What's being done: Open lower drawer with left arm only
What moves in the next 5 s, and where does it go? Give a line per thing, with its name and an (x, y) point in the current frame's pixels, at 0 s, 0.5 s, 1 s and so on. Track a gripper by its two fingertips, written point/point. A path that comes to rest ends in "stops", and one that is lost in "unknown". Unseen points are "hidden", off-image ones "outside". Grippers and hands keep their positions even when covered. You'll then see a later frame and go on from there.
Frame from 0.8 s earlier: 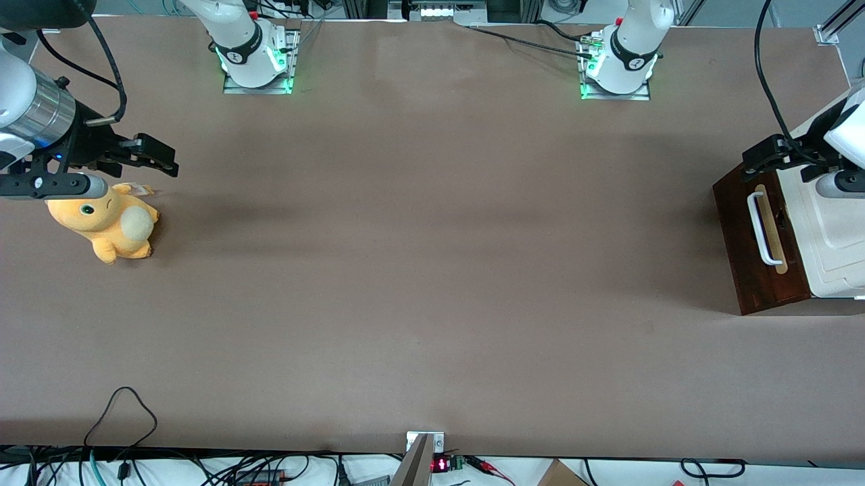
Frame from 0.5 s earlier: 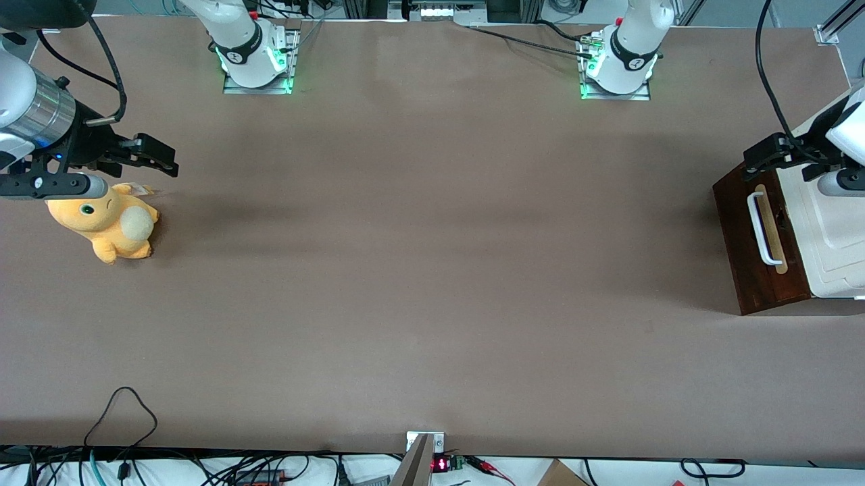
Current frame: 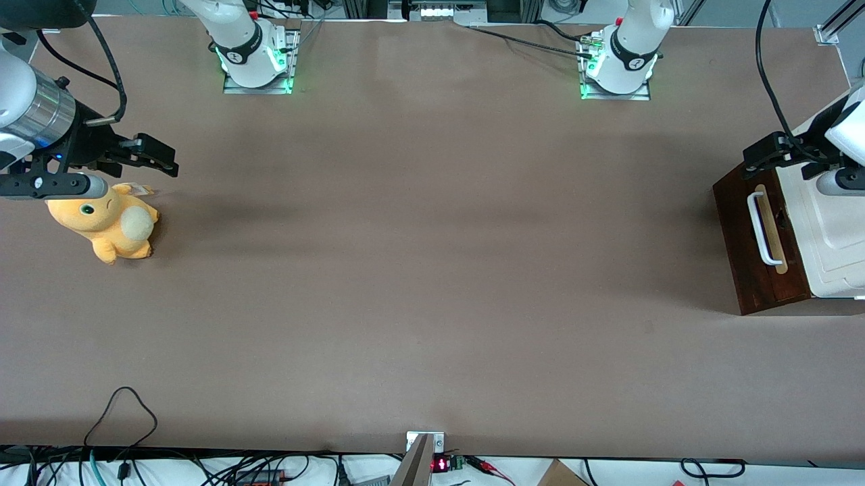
gripper: (744, 174)/(801, 175) (742, 173)/(800, 177) (742, 184)/(808, 184) (735, 207)/(790, 202) (722, 220)/(764, 221) (736, 227)/(777, 228) (747, 230)/(788, 231) (743, 225)/(780, 221) (751, 225)/(784, 222) (758, 223)/(786, 221) (764, 223)/(780, 222)

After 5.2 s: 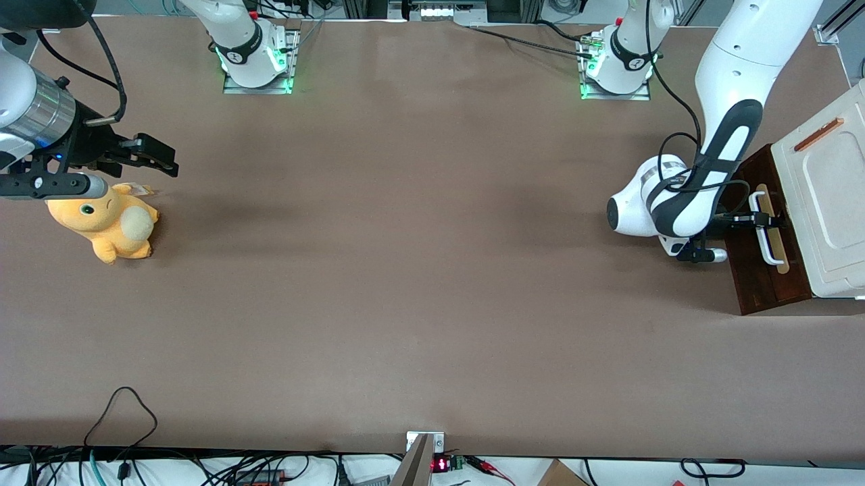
dark wooden drawer with white handle: (803, 229) (803, 229) (799, 229) (788, 229) (776, 229) (756, 229) stops
gripper: (767, 223)/(779, 222) (769, 223)/(779, 222) (766, 224)/(776, 223) (751, 226)/(761, 224) (737, 227)/(746, 225) (717, 228)/(725, 227) (703, 232)/(716, 231) (659, 231)/(694, 227) (641, 213)/(690, 202) (686, 190)/(739, 186) (697, 189)/(749, 188)

